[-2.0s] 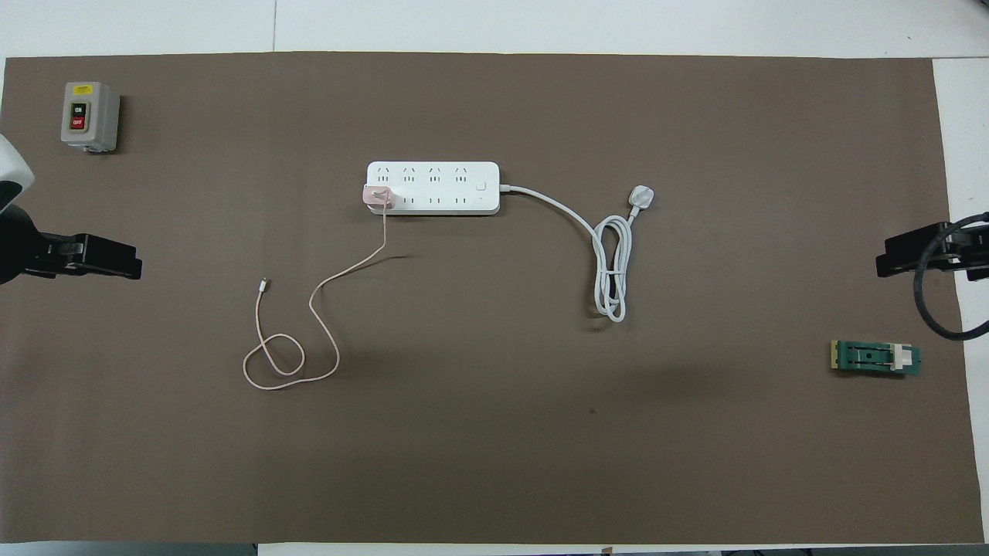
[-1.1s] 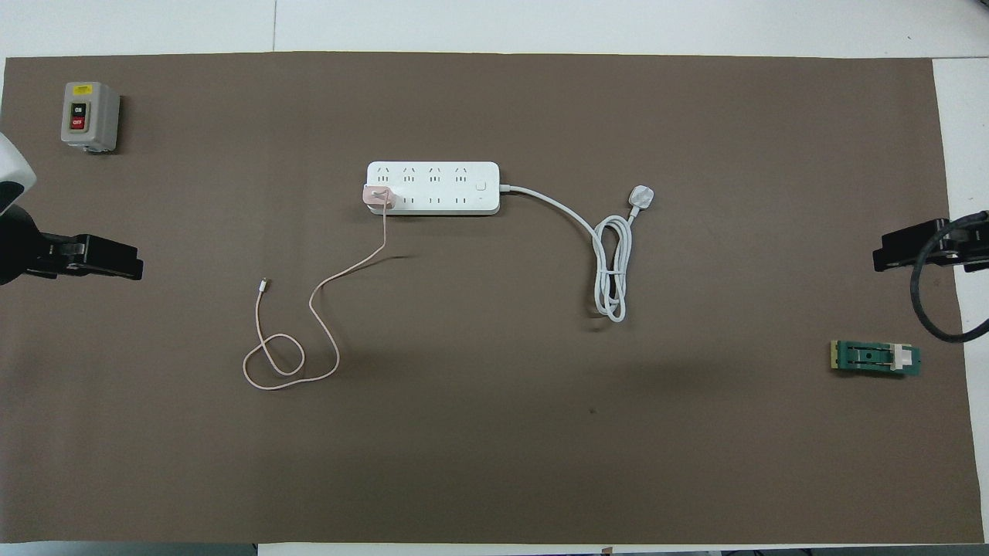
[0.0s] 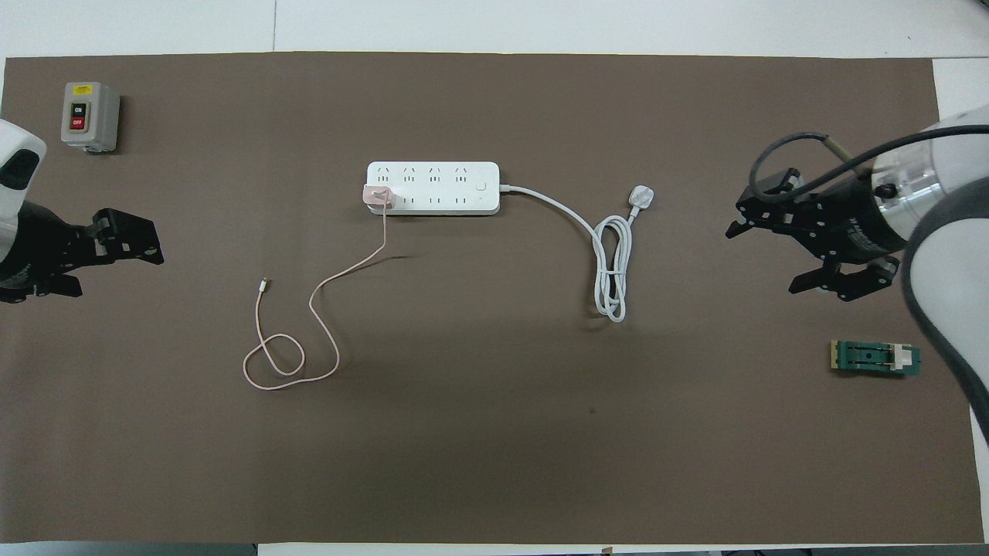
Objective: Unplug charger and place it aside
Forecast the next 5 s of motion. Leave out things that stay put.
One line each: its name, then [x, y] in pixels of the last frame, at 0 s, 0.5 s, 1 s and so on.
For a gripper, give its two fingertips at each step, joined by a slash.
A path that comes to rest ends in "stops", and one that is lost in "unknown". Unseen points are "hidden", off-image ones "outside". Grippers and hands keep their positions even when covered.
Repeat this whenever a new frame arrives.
robot's left gripper: [164, 255]/[88, 289] [179, 239]/[123, 300] [285, 176]/[257, 239] [323, 141]/[309, 198] [352, 131]/[343, 189] [373, 151]/[363, 206] [384, 176]/[375, 230] [382, 179]/[373, 232] [378, 176]/[370, 228] [377, 177]/[370, 225] [377, 187]/[375, 205]
robot's right gripper: [746, 287]/[694, 231] [632, 261]/[603, 198] [544, 228]/[529, 173] [510, 215]/[497, 163] [500, 215]/[492, 164] [495, 214]/[487, 163] stops

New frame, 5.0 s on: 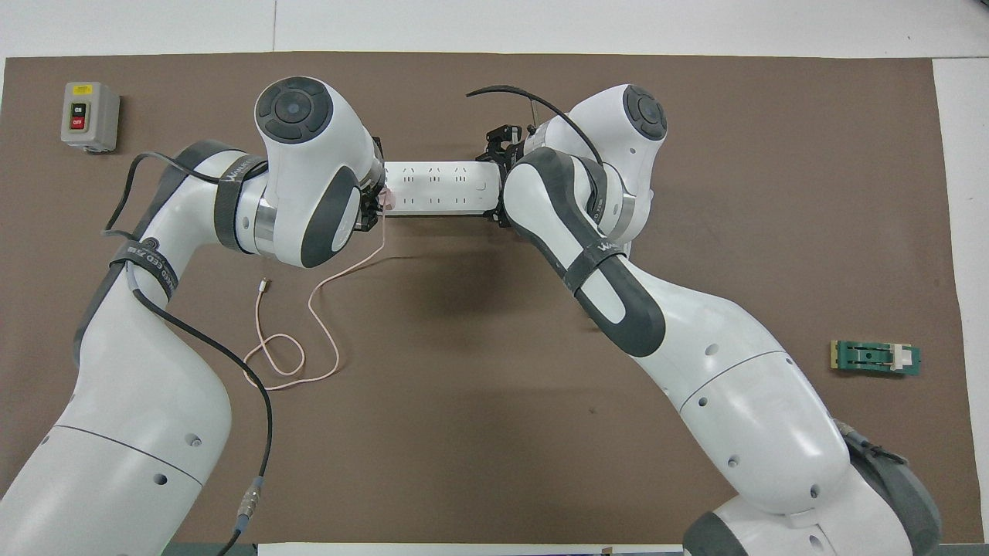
pink charger with cable: [377, 195] [377, 195] [377, 195] [377, 194] [374, 193] [335, 185] [296, 196] [244, 235] [208, 283] [195, 307] [198, 319]
robot's left gripper: [377, 187]/[375, 205] [377, 187]/[375, 205] [377, 187]/[375, 205] [377, 187]/[375, 205] [376, 186]/[374, 204] [333, 176]/[330, 195] [302, 178]/[292, 196] [254, 224]/[234, 234] [216, 272]/[195, 278] [206, 302]/[187, 306] [208, 314]/[173, 321]
robot's right gripper: [488, 211]/[481, 163] [488, 211]/[481, 163] [488, 211]/[481, 163] [488, 211]/[481, 163] [488, 211]/[481, 163] [488, 211]/[481, 162] [488, 211]/[480, 160] [487, 207]/[476, 155] [518, 212]/[503, 157] [577, 212]/[543, 160] [676, 215]/[618, 183]

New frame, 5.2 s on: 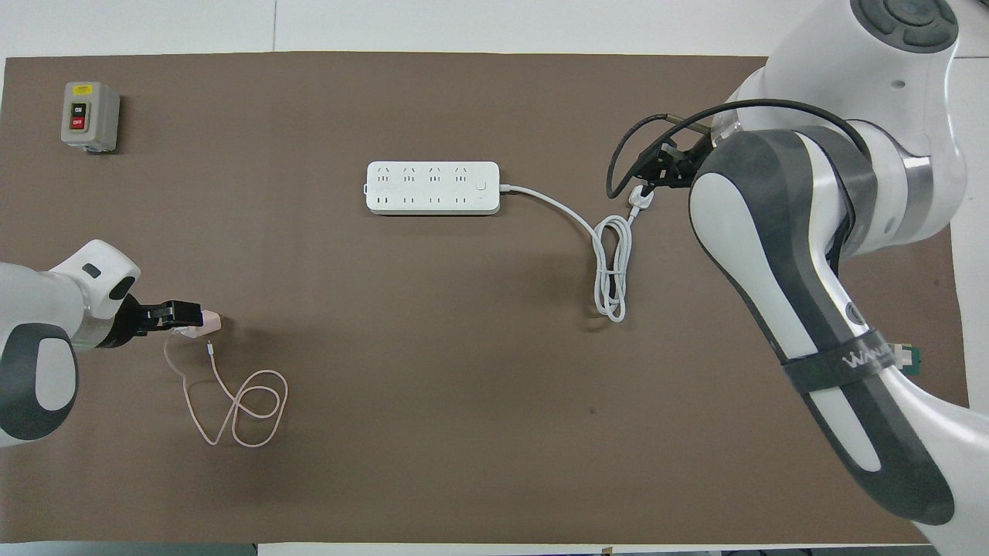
robot's left gripper: [195, 317]/[145, 326] [132, 288]/[66, 301] [67, 277]/outside [45, 275]/outside [77, 279]/outside [91, 289]/[5, 292] [101, 293]/[15, 293] [101, 285]/[16, 281] [101, 285]/[16, 281] [108, 285]/[23, 280] [109, 284]/[24, 279]
robot's right gripper: [711, 214]/[647, 190] [810, 213]/[736, 207] [878, 219]/[798, 221] [909, 227]/[826, 234] [931, 233]/[846, 242] [953, 266]/[865, 273] [973, 282]/[884, 288] [957, 263]/[868, 272] [962, 262]/[873, 270] [971, 268]/[882, 273] [971, 269]/[883, 274]

